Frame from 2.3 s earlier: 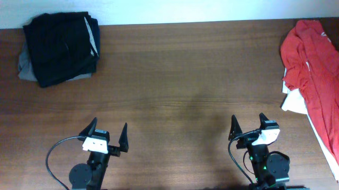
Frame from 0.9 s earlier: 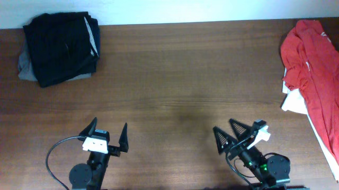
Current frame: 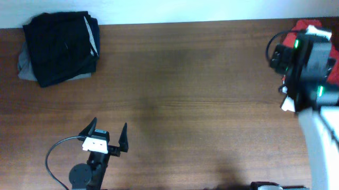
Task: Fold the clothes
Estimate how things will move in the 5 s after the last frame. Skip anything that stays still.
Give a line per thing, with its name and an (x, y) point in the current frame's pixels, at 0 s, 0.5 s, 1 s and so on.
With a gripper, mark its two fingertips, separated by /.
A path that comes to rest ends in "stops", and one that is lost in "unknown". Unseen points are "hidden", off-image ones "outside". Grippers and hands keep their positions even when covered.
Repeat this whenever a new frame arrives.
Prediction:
red T-shirt: (317, 79) (317, 79) (317, 79) (311, 79) (261, 75) (212, 71) (160, 69) (140, 73) stops
robot's left gripper: (97, 118)/(125, 123) (97, 118)/(125, 123) (97, 118)/(125, 123) (97, 118)/(125, 123) (97, 118)/(125, 123) (97, 118)/(125, 123) (97, 118)/(125, 123) (97, 118)/(125, 123) (100, 116)/(128, 124) (115, 101)/(138, 107) (118, 126)/(139, 115)
robot's right gripper: (288, 49)/(322, 59) (284, 79)/(309, 82) (281, 79)/(299, 81) (291, 81)/(297, 81) (298, 77)/(299, 77) (321, 44)/(322, 44) (140, 45)/(148, 40) (207, 46)/(239, 43) (210, 66)/(235, 65) (201, 69)/(225, 69) (200, 69)/(224, 70)

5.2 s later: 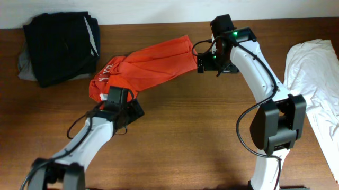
red T-shirt: (140, 73) (140, 73) (140, 73) (140, 73) (141, 73) (141, 73) (142, 73) (142, 74) (143, 74) (169, 83) (191, 89)
robot's left gripper: (118, 123)/(138, 110) (115, 120)/(130, 110) (117, 120)/(130, 112) (122, 115)/(122, 115) (114, 123)/(114, 123) (113, 124)/(113, 124) (113, 124)/(113, 124) (113, 124)/(114, 123) (111, 126)/(115, 124) (114, 146)/(134, 136) (117, 128)/(137, 120)
robot's right gripper: (201, 70)/(225, 70) (201, 70)/(225, 70) (200, 67)/(224, 67) (199, 64)/(223, 65) (185, 64)/(204, 64) (179, 49)/(193, 49) (187, 52)/(193, 52) (184, 53)/(194, 53) (194, 53)/(194, 53) (255, 54)/(255, 54) (270, 59)/(270, 59)

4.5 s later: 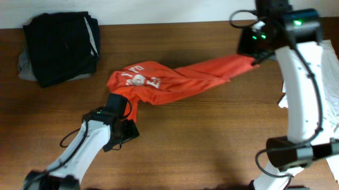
red T-shirt: (169, 83) (191, 89) (190, 90) (168, 112) (153, 128) (154, 128) (149, 130) (117, 134) (88, 139) (100, 117) (95, 120)
robot's left gripper: (114, 146)/(134, 136) (117, 128)/(137, 120) (115, 114)/(115, 114) (84, 121)/(84, 121) (86, 112)/(86, 112) (86, 116)/(87, 116) (85, 117)/(85, 117) (7, 139)/(7, 139) (52, 28)/(52, 28) (56, 54)/(57, 54) (27, 71)/(27, 71)
robot's right gripper: (255, 54)/(255, 54) (270, 59)/(270, 59) (270, 59)/(270, 59) (231, 62)/(261, 68) (182, 144)/(202, 138) (184, 152)/(197, 151) (201, 150)/(202, 150) (276, 108)/(276, 108) (310, 38)/(314, 39) (175, 63)/(192, 61) (119, 132)/(130, 120)

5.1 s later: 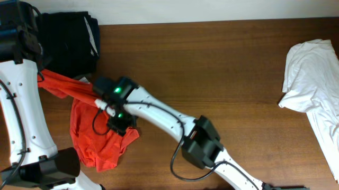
red T-shirt: (94, 120) (105, 118) (125, 112) (144, 107) (147, 108) (148, 109) (153, 107) (177, 89) (184, 86) (181, 90) (181, 90)
robot's left gripper: (27, 71)/(27, 71) (29, 71)/(29, 71) (29, 74)/(29, 74) (49, 81)/(49, 81) (51, 83)/(51, 83) (51, 83)/(51, 83) (47, 77)/(47, 77) (53, 17)/(53, 17) (107, 27)/(130, 17) (67, 84)/(102, 71) (114, 155)/(137, 141)
robot's right gripper: (119, 136)/(129, 122) (135, 131)/(135, 131) (219, 69)/(220, 69) (210, 80)/(230, 78) (162, 132)/(174, 121) (178, 117)/(178, 116) (237, 72)/(238, 72) (311, 43)/(312, 43) (260, 45)/(288, 54) (274, 59)/(307, 73) (247, 100)/(274, 110)

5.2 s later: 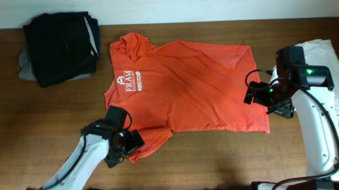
robot's left gripper: (120, 160)/(141, 146) (122, 165)/(122, 165) (107, 157)/(107, 157) (106, 157)/(106, 157) (107, 158)/(107, 158) (101, 157)/(101, 157) (99, 118)/(99, 118) (108, 93)/(108, 93) (98, 67)/(119, 54) (127, 65)/(147, 58) (132, 59)/(132, 59)
robot's right gripper: (246, 101)/(273, 111) (245, 105)/(272, 115) (258, 115)/(279, 133) (267, 122)/(284, 141) (261, 126)/(272, 140) (272, 142)/(272, 142) (279, 107)/(280, 108) (278, 95)/(278, 95) (268, 66)/(290, 80) (233, 67)/(253, 74) (235, 61)/(255, 68)

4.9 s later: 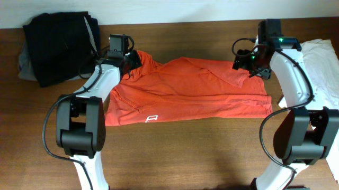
red T-shirt: (185, 90) (185, 90) (185, 91) (185, 93) (185, 96) (185, 97) (184, 98) stops
robot's left gripper: (133, 60)/(134, 59) (130, 60)/(130, 60) (130, 62)/(130, 62) (119, 63)/(119, 63) (101, 95)/(101, 95) (93, 108)/(116, 101) (127, 100)/(127, 100) (88, 115)/(88, 115) (83, 109)/(106, 96) stops
robot's right gripper: (235, 65)/(255, 72) (233, 79)/(247, 83) (243, 85)/(243, 85) (261, 78)/(261, 78) (275, 85)/(275, 85) (266, 83)/(284, 90) (245, 94)/(245, 94) (244, 103)/(244, 103) (266, 86)/(287, 96) (247, 97)/(259, 101) (264, 84)/(265, 85)

